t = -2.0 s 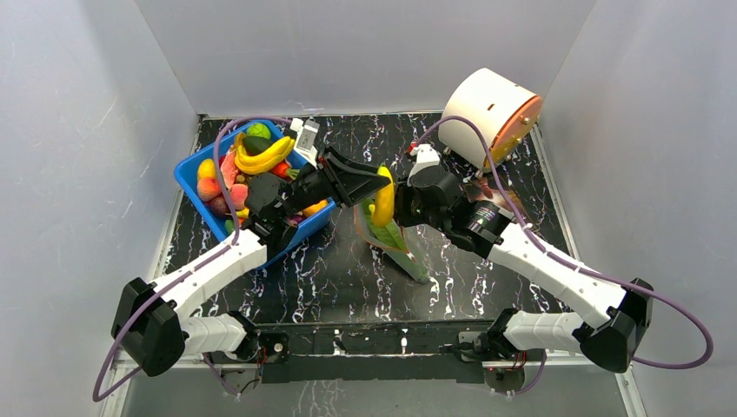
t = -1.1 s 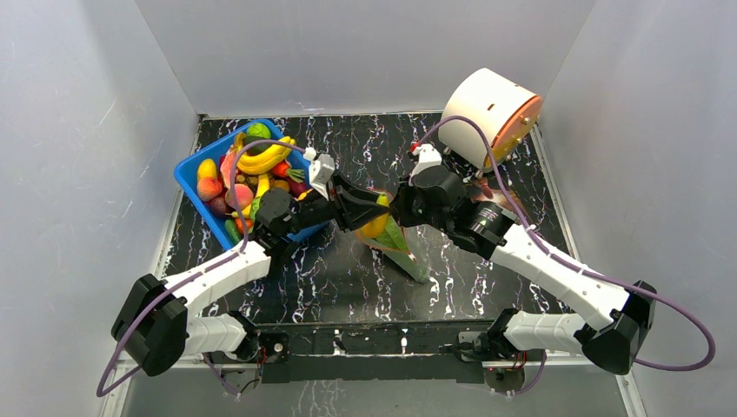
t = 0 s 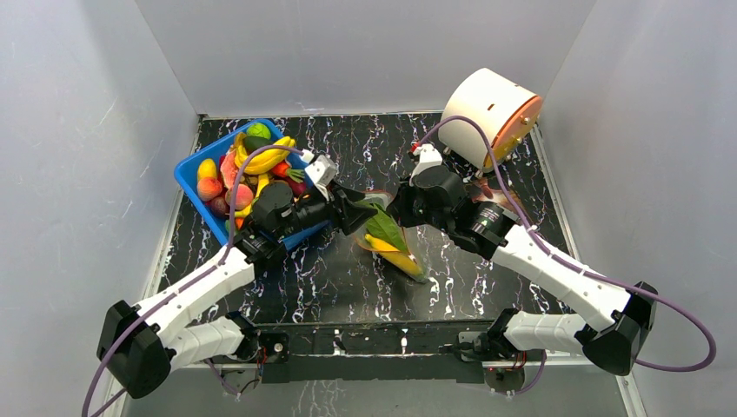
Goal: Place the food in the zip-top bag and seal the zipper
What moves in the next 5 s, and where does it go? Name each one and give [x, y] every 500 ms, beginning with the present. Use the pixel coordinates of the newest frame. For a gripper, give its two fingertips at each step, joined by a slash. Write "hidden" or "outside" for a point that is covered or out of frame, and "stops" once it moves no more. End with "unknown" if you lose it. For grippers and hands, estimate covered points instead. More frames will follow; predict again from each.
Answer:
round bumpy green fruit: hidden hidden [266, 213] [266, 213] [266, 213] [266, 213] [270, 212] [281, 211] [294, 206] [307, 190] [325, 191]
robot's left gripper: [367, 197]/[378, 210] [319, 180]/[350, 190] [269, 185]/[305, 187] [250, 202]/[280, 200] [250, 203]/[276, 201] [254, 206]/[276, 205] [254, 206]/[274, 205] [255, 205]/[275, 204] [275, 200]/[293, 201] [294, 191]/[309, 194] [308, 178]/[318, 183]

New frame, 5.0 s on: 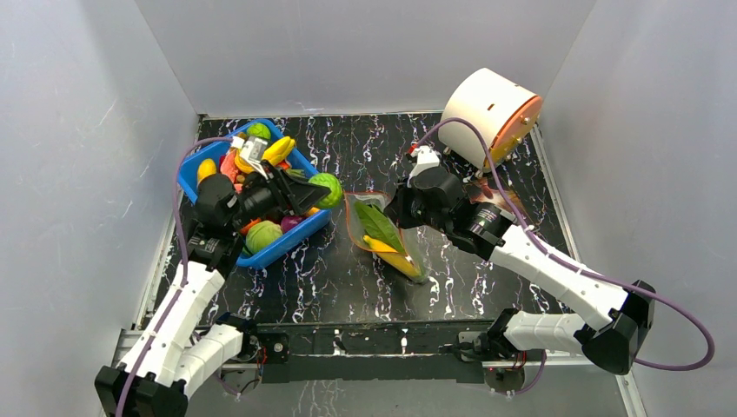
round bumpy green fruit: [325, 191] [347, 202] [364, 212] [373, 224] [381, 236] [387, 243] stops
robot's left gripper: [319, 184]/[329, 189] [352, 197]/[361, 204] [360, 205]/[371, 213] [359, 209]/[374, 219] [352, 205]/[369, 217] [322, 196]/[343, 204] [293, 196]/[316, 199] [279, 196]/[299, 196] [284, 195]/[301, 195] [282, 200]/[301, 199] [287, 203]/[300, 202]

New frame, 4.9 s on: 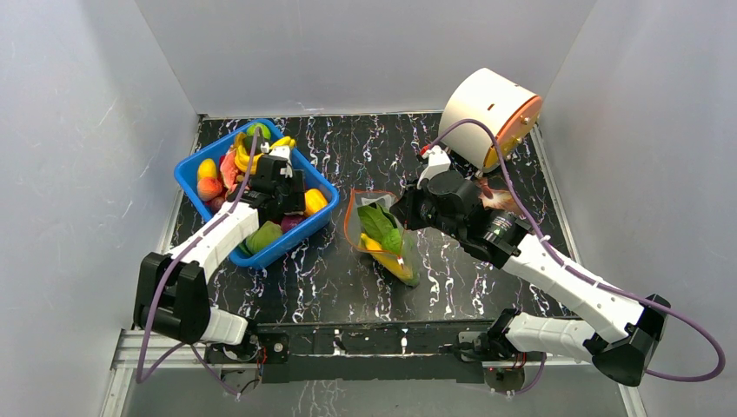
garlic bulb: [290, 206] [291, 207] [291, 207] [291, 207] [301, 200] [317, 190] [346, 195] [362, 204] [365, 213] [366, 223] [369, 233]
robot's left gripper: [283, 203]/[302, 202] [289, 202]/[299, 202] [288, 203]/[298, 203] [288, 203]/[298, 203] [298, 195]/[307, 195] [315, 179]/[323, 180] [350, 189]/[356, 191] [364, 196]/[371, 199] [366, 204]/[373, 208] [360, 201]/[374, 208] [323, 189]/[344, 196]

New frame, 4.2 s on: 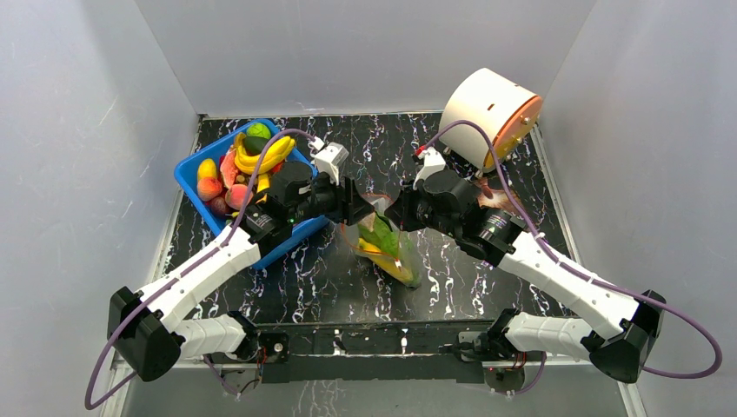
garlic bulb: [365, 218] [367, 228] [370, 238] [372, 247] stops
robot's left gripper: [364, 202]/[375, 208] [356, 200]/[370, 208] [312, 188]/[335, 195] [290, 187]/[314, 189] [296, 193]/[318, 194] [301, 199]/[322, 199] [303, 199]/[324, 199] [305, 196]/[317, 196] [304, 195]/[312, 195] [290, 196]/[319, 197] [293, 200]/[320, 201]

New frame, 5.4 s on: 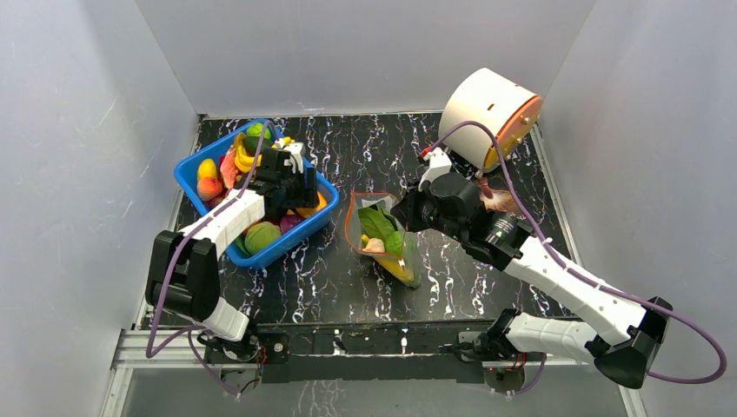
robot's left gripper: [301, 201]/[319, 202] [303, 199]/[312, 199] [295, 198]/[305, 199] [284, 195]/[294, 196] [276, 189]/[293, 190] [283, 190]/[309, 192] [293, 203]/[321, 205] [300, 205]/[313, 207] [300, 205]/[304, 205] [293, 200]/[294, 200] [287, 192]/[292, 192]

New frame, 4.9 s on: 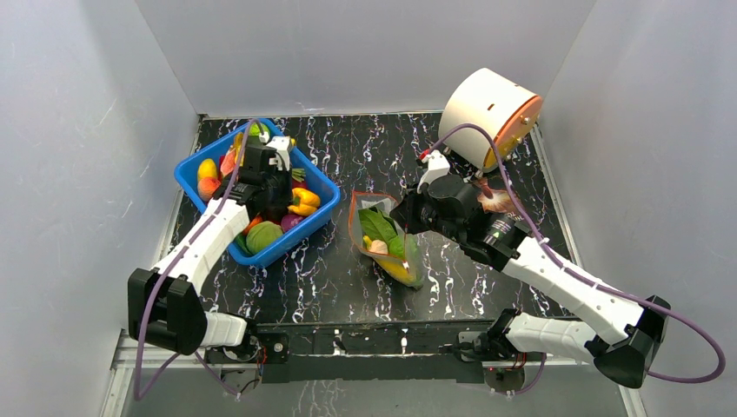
yellow bell pepper: [304, 202] [303, 202] [303, 203] [303, 203] [301, 201] [296, 187] [314, 183] [335, 194] [358, 214] [370, 232] [373, 237]
robot's left gripper: [290, 196]/[292, 196] [286, 190]/[291, 189] [289, 192]/[293, 191] [291, 198]/[296, 197] [295, 198]/[296, 198] [290, 191]/[290, 191] [286, 175]/[287, 175] [304, 174]/[304, 174] [332, 193]/[332, 193] [350, 207]/[350, 207] [346, 203]/[356, 206]

